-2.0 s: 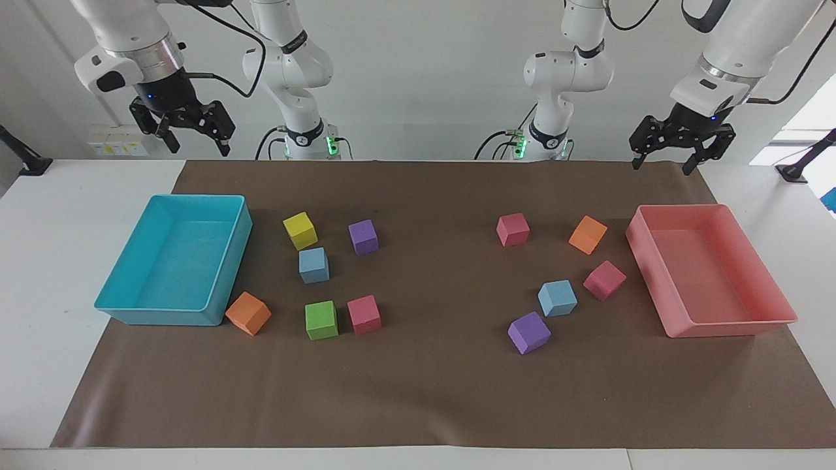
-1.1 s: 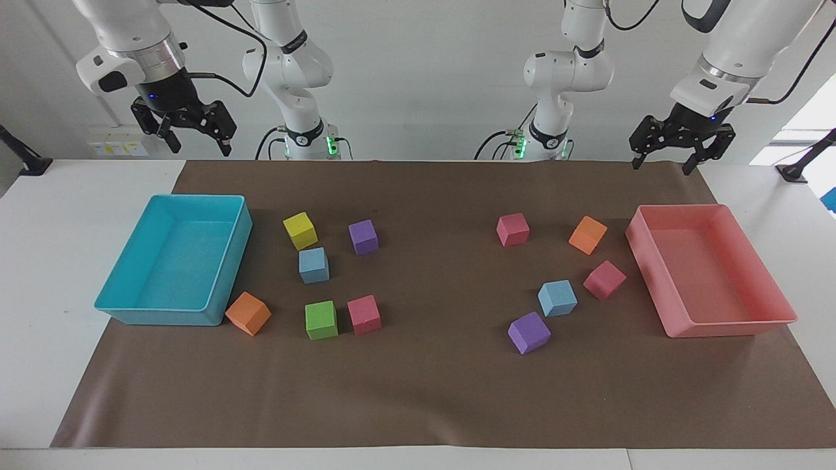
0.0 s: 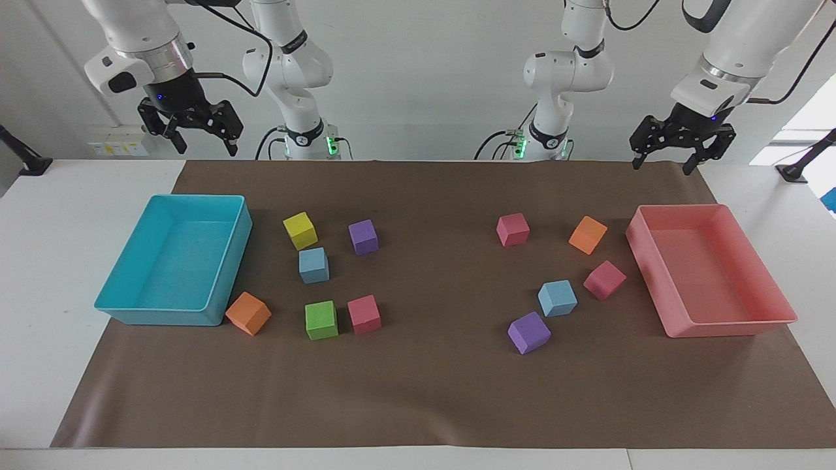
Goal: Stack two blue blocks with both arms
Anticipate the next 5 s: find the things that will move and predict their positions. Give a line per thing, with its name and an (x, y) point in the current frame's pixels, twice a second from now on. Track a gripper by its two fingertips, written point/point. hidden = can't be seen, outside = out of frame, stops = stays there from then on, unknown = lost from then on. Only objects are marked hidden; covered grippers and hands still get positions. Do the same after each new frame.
robot's right gripper: (185, 150)/(232, 153) (189, 151)/(236, 153) (189, 151)/(237, 153) (189, 151)/(236, 153) (184, 150)/(231, 153) (177, 149)/(224, 152) (193, 161)/(239, 164) (248, 208)/(291, 206) (279, 253)/(318, 249) (289, 259)/(325, 253) (292, 259)/(327, 253)

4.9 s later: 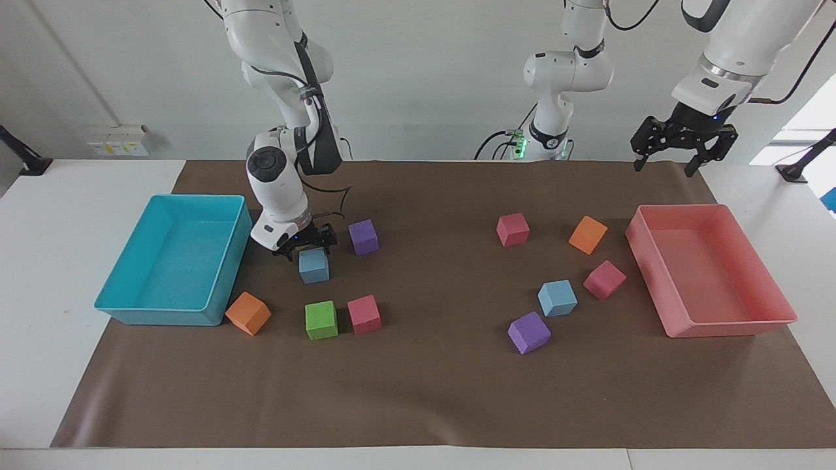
light blue block: (313, 265) (313, 265) (311, 266) (301, 253) (331, 247) (357, 252) (406, 254) (428, 261) stops
robot's left gripper: (640, 167)/(688, 172) (641, 184)/(690, 188) (622, 225)/(669, 228) (608, 259)/(654, 261) (578, 280)/(621, 282) (552, 290)/(591, 292) (548, 290)/(586, 291) (544, 292)/(581, 293) (536, 291)/(573, 293) (537, 294)/(574, 296) (541, 296)/(571, 298)
robot's right gripper: (292, 259)/(326, 253) (296, 261)/(326, 255) (300, 263)/(320, 259) (289, 241)/(308, 238) (324, 240)/(344, 238) (347, 244)/(367, 243) (403, 250)/(421, 250) (424, 255)/(441, 254) (421, 254)/(438, 254) (421, 256)/(438, 256) (413, 253)/(445, 253)

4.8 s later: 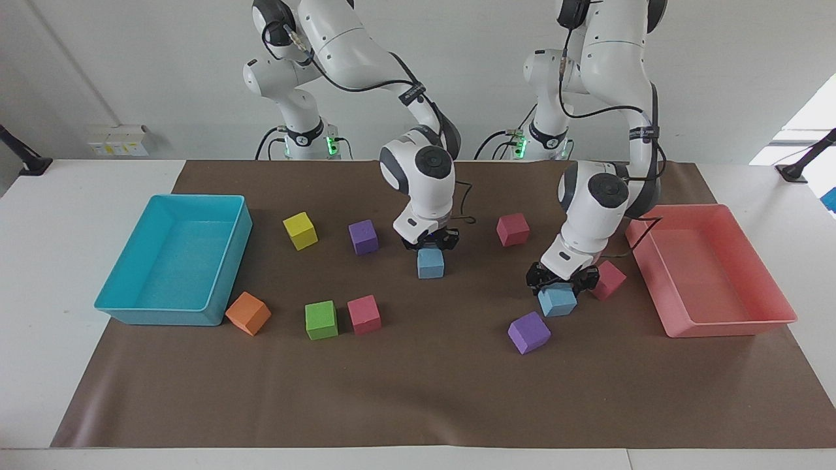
light blue block: (558, 298) (557, 299) (554, 282) (509, 266) (453, 257) (435, 252) (428, 248) stops
robot's left gripper: (538, 295)/(574, 296) (545, 298)/(568, 298) (547, 283)/(571, 283) (506, 260)/(530, 261) (436, 255)/(459, 257) (419, 250)/(441, 252) (415, 246)/(437, 247) (421, 246)/(442, 247) (419, 244)/(440, 245) stops
robot's right gripper: (418, 255)/(440, 255) (408, 250)/(444, 250) (374, 241)/(412, 239) (361, 247)/(394, 237) (375, 255)/(386, 250) (391, 256)/(391, 256) (393, 262)/(393, 262) stops

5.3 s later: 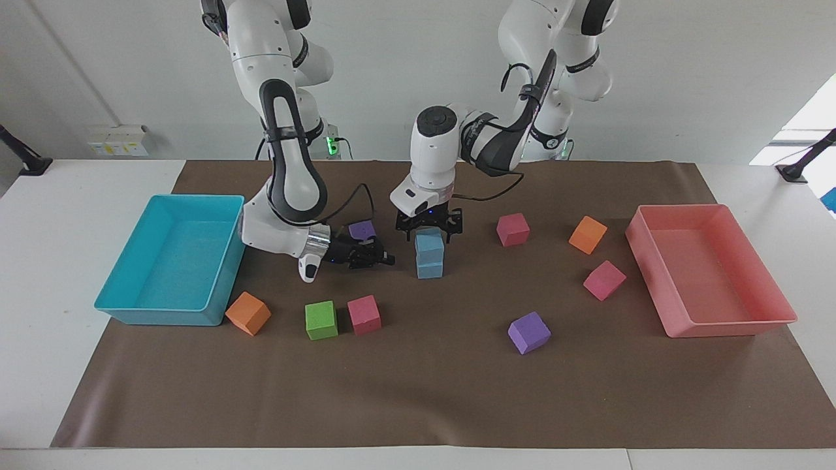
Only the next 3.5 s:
robot's left gripper: (410, 240)/(446, 242) (416, 232)/(454, 234) (482, 229)/(523, 230) (575, 213)/(620, 213) (650, 182)/(699, 182) (644, 157)/(693, 160) stops
robot's right gripper: (394, 262)/(394, 262) (394, 262)/(394, 262) (390, 262)/(390, 261) (352, 258)/(373, 248) (267, 235)/(307, 228) (214, 197)/(259, 197) (186, 146)/(232, 149) (178, 152)/(224, 156)

